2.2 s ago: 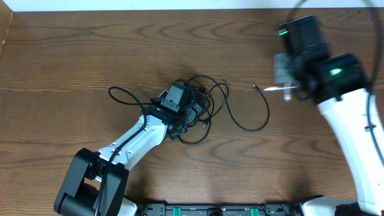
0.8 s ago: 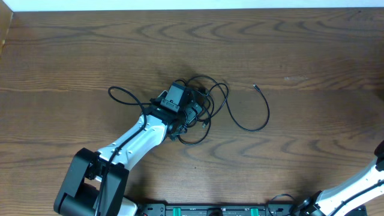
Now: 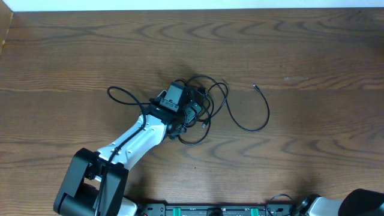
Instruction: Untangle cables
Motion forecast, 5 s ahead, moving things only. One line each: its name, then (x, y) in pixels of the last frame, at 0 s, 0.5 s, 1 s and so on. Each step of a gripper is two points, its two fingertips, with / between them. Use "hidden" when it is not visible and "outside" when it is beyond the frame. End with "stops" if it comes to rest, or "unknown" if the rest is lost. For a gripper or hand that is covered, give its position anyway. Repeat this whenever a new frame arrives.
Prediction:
long black cable: (196, 107) (195, 106) (194, 106) (193, 106) (193, 106) (192, 102) (195, 94) (207, 90) (212, 90) (211, 92) (190, 102)
short black cable: (227, 103) (227, 103) (227, 103) (227, 103) (227, 103) (227, 102) (228, 103) (234, 105) (236, 106) (235, 107) (224, 109)
robot's left gripper: (178, 127)/(196, 108) (186, 117)/(206, 102) (148, 128)/(174, 113) (133, 119)/(159, 103) (133, 120)/(159, 103) (133, 120)/(159, 103) (132, 120)/(159, 103) (137, 109)/(162, 92) (163, 106)/(187, 92) (201, 115)/(213, 112) (161, 130)/(162, 129)
robot's right gripper: outside (293, 62)/(319, 71) (266, 80)/(291, 84) (212, 104)/(223, 100) (200, 97)/(211, 93) (194, 104)/(194, 104) (215, 59)/(215, 59) (222, 69)/(222, 69) (225, 63)/(225, 63) (226, 63)/(226, 63) (249, 69)/(249, 69)

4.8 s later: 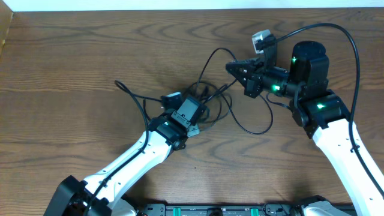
long black cable: (209, 95) (161, 113) (161, 109) (185, 109) (199, 104) (223, 86) (213, 89) (190, 109) (171, 115) (153, 117) (174, 122)
short black cable: (233, 108) (211, 112) (198, 114) (210, 117) (229, 116) (269, 108) (287, 110) (292, 118) (287, 122) (278, 125) (272, 127)
robot's left gripper: (184, 124)/(185, 124) (120, 125)/(120, 125) (157, 85)/(158, 84) (188, 83)/(189, 84) (188, 78)/(189, 79) (149, 62)/(150, 63) (101, 70)/(102, 70) (67, 81)/(67, 80) (54, 76)/(55, 75) (17, 87)/(17, 86) (107, 75)/(107, 74)
robot's right gripper: (228, 66)/(228, 66) (319, 80)/(319, 80) (246, 89)/(259, 89) (190, 109)/(204, 101) (209, 108)/(231, 108) (293, 90)/(315, 103) (316, 93)/(340, 111) (322, 95)/(346, 114) (321, 95)/(346, 113) (327, 98)/(344, 112) (291, 98)/(291, 98)

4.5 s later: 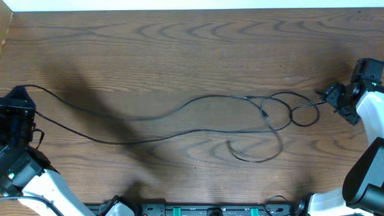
long black cable: (153, 117) (174, 122) (195, 126) (206, 129) (199, 131) (196, 132) (196, 132) (196, 132) (180, 127) (161, 121) (150, 109)
short black cable: (278, 125) (272, 127) (265, 130) (262, 131) (262, 131) (262, 131) (262, 131) (262, 131) (260, 132) stops
robot's left gripper: (17, 87)/(17, 86) (107, 75)/(107, 74) (165, 105)/(166, 104) (178, 121)/(183, 120) (175, 126)/(187, 128) (180, 127)/(199, 134) (178, 124)/(197, 132) (178, 128)/(193, 135) (186, 129)/(187, 130) (146, 102)/(147, 101) (98, 102)/(99, 101)
robot's right gripper: (327, 98)/(344, 112) (291, 98)/(291, 98) (275, 96)/(275, 96) (275, 97)/(275, 97) (273, 98)/(273, 98) (274, 98)/(274, 98) (274, 98)/(274, 98) (274, 98)/(274, 98) (274, 99)/(274, 99) (280, 102)/(280, 102) (295, 106)/(295, 106)

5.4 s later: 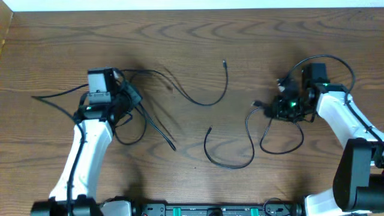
short black cable: (255, 137) (252, 142) (246, 145) (239, 146) (230, 153) (235, 158) (246, 142) (253, 131) (253, 125) stops
robot's left gripper: (133, 93)/(134, 93) (138, 106)/(139, 105) (135, 106)/(135, 105) stops
robot's right gripper: (265, 113)/(267, 114) (234, 131)/(241, 128) (211, 165)/(226, 151) (206, 185)/(221, 161) (205, 184)/(214, 171) (221, 151)/(221, 151) (252, 83)/(252, 83) (228, 126)/(233, 122) (217, 145)/(239, 127) (239, 133)/(269, 142) (255, 120)/(275, 142)

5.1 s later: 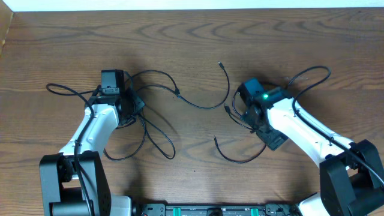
short black cable: (252, 124) (250, 124) (239, 109) (299, 87) (353, 69) (371, 70) (370, 66) (368, 71) stops
robot's left gripper: (133, 108)/(136, 106) (132, 109)/(137, 105) (132, 109)/(137, 104) (125, 116)/(144, 100) stops
robot's right gripper: (253, 122)/(274, 143) (250, 141)/(266, 154) (260, 130)/(260, 130) (309, 86)/(309, 86) outside outside (382, 44)/outside (381, 55)/outside outside outside outside

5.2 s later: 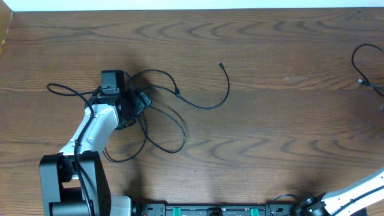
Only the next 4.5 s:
short black cable: (369, 71) (369, 69) (362, 66) (352, 65) (342, 63) (342, 63) (344, 63) (349, 66) (361, 81) (374, 96)
robot's right gripper: outside outside outside (354, 37)/(373, 50) (319, 44)/(345, 55) (356, 38)/(383, 56) (317, 62)/(317, 62) (339, 57)/(339, 57) (372, 61)/(378, 62) (352, 72)/(352, 72)

